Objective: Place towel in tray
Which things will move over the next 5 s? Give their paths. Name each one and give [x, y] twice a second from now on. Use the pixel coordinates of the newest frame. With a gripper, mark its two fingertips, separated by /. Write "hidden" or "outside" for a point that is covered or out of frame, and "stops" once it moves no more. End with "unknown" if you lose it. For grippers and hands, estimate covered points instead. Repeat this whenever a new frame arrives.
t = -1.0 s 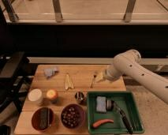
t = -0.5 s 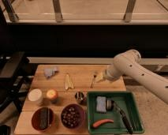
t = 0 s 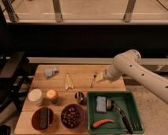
robot's right gripper: [111, 83]/[97, 82] [111, 83]/[97, 82] [111, 83]/[97, 82] [100, 75]/[88, 76] [88, 71]/[76, 73] [80, 68]/[70, 70] [80, 67]/[69, 70] [70, 66]/[60, 69] [66, 67]/[57, 71] [61, 68]/[52, 72] [59, 68]/[50, 73]

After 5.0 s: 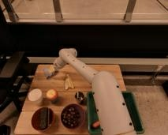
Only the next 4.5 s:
small blue-gray towel: [50, 72] [50, 72] [49, 73] [50, 72] [58, 71] [70, 72] [82, 77] [91, 85] [99, 93] [104, 101]
robot's right gripper: [59, 68]/[50, 73] [58, 70]/[49, 74] [55, 73]/[51, 75] [55, 73]/[54, 73] [63, 69]/[62, 70] [76, 72]/[75, 72] [88, 78]/[87, 78] [97, 86]/[96, 86] [107, 95]/[100, 95] [116, 103]/[104, 102]

